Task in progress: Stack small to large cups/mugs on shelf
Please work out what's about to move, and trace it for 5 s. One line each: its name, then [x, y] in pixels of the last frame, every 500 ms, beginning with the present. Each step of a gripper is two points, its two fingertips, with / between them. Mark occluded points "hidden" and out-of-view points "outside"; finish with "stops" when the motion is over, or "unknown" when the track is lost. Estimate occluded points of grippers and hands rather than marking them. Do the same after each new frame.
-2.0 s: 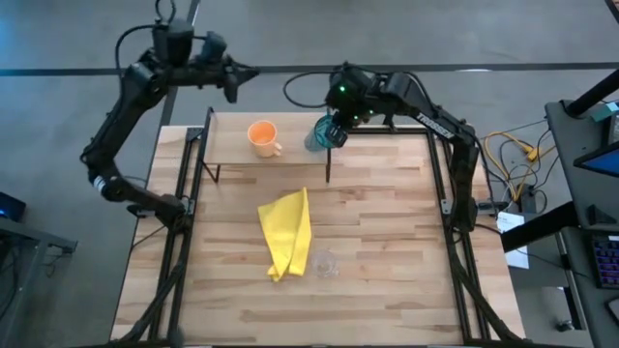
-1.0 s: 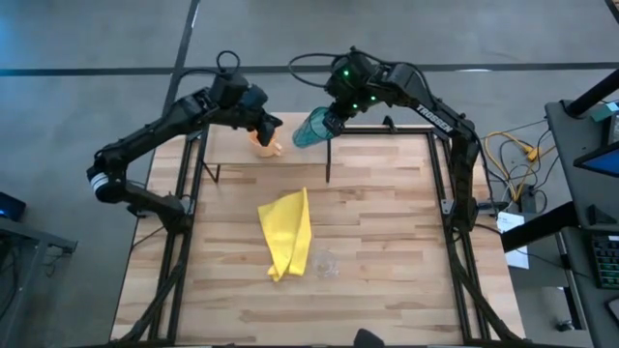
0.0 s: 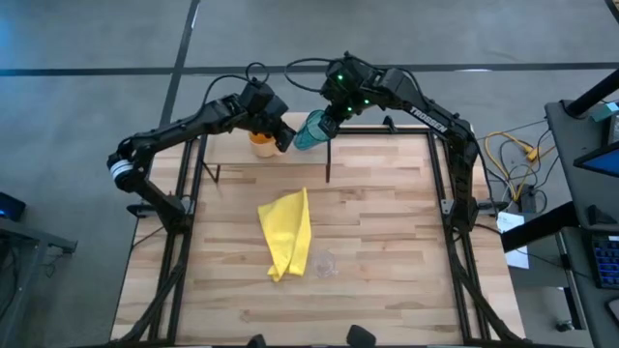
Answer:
robot's left gripper: [296, 132]/[296, 132] [299, 132]/[299, 132] [300, 130]/[300, 130] [300, 124]/[300, 124] [297, 120]/[297, 120] [289, 108]/[289, 108] [266, 101]/[266, 101] [255, 102]/[255, 102] stops
robot's right gripper: [320, 118]/[320, 118] [312, 115]/[313, 113] [312, 116]/[314, 113] [310, 113]/[312, 110] [313, 106]/[315, 103] [311, 96]/[313, 92] [297, 129]/[297, 126] [271, 152]/[271, 152] [262, 154]/[262, 154] [261, 149]/[261, 149] [263, 142]/[263, 142]

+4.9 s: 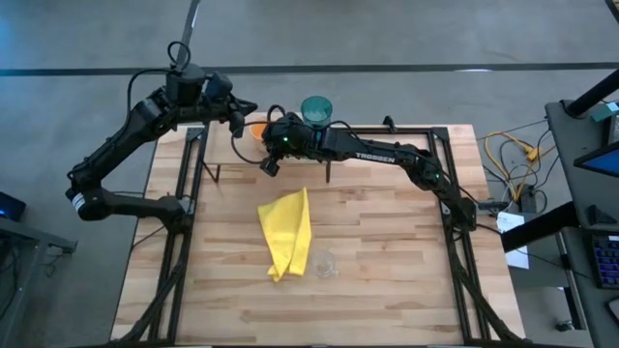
robot's left gripper: [256, 104]/[256, 104] [254, 105]/[254, 105] [250, 169]/[250, 169] [266, 213]/[266, 213] [307, 257]/[307, 257] [316, 256]/[317, 257] [318, 254]/[321, 257] [318, 255]/[321, 258] [316, 254]/[319, 257] stops
robot's right gripper: [263, 142]/[263, 142] [269, 165]/[269, 165] [313, 190]/[313, 190] [343, 182]/[343, 182] [356, 183]/[356, 183] stops

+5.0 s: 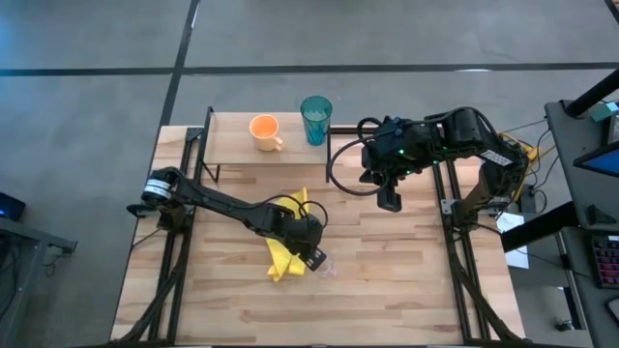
clear plastic cup: [324, 265] [315, 261] [269, 205] [229, 158] [230, 142] [228, 141] [231, 139] stops
robot's left gripper: [314, 254]/[316, 256] [310, 248]/[310, 249] [245, 199]/[245, 199] [218, 144]/[218, 144] [219, 128]/[219, 128] [220, 127]/[220, 127] [218, 124]/[221, 126] [216, 107]/[220, 110] [189, 93]/[195, 96] [180, 115]/[183, 118] [153, 161]/[155, 166]
robot's right gripper: [360, 180]/[360, 180] [360, 180]/[360, 180] [360, 181]/[360, 181] [354, 182]/[354, 182] [349, 186]/[349, 186] [348, 187]/[348, 186] [348, 186]/[348, 186] [348, 185]/[348, 185] [342, 182]/[343, 182] [351, 174]/[351, 174] [376, 169]/[376, 169]

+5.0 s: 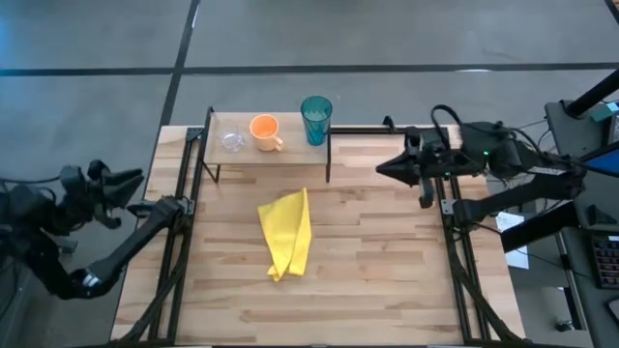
robot's left gripper: [153, 161]/[155, 166] [158, 177]/[159, 181] [183, 169]/[184, 173] [196, 161]/[196, 166] [202, 148]/[205, 150] [193, 133]/[197, 135] [192, 137]/[197, 138] [196, 140]/[201, 141] [197, 141]/[201, 142] [188, 124]/[193, 125] [195, 121]/[200, 125]
robot's right gripper: [376, 169]/[376, 169] [392, 181]/[392, 181] [403, 189]/[403, 189] [406, 187]/[406, 187] [407, 186]/[407, 186] [407, 181]/[407, 181] [407, 177]/[407, 177] stops

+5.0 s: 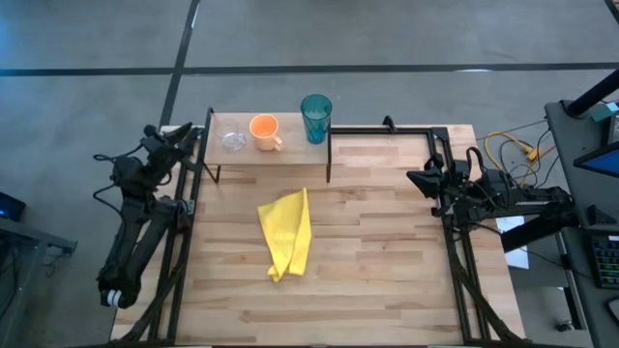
robot's left gripper: [195, 121]/[200, 125] [197, 108]/[201, 112] [189, 81]/[194, 85] [209, 89]/[211, 95] [256, 118]/[256, 125] [274, 156]/[273, 162] [265, 177]/[266, 183] [249, 182]/[250, 188] [243, 196]/[243, 202] [245, 203]/[245, 209] [245, 204]/[245, 209]
robot's right gripper: [407, 173]/[407, 173] [407, 172]/[407, 172] [407, 172]/[407, 172] [408, 169]/[408, 169] [407, 173]/[407, 173] [407, 180]/[407, 180] [407, 182]/[407, 182] [407, 184]/[407, 184] [407, 184]/[407, 184] [408, 192]/[408, 192] [399, 201]/[399, 201]

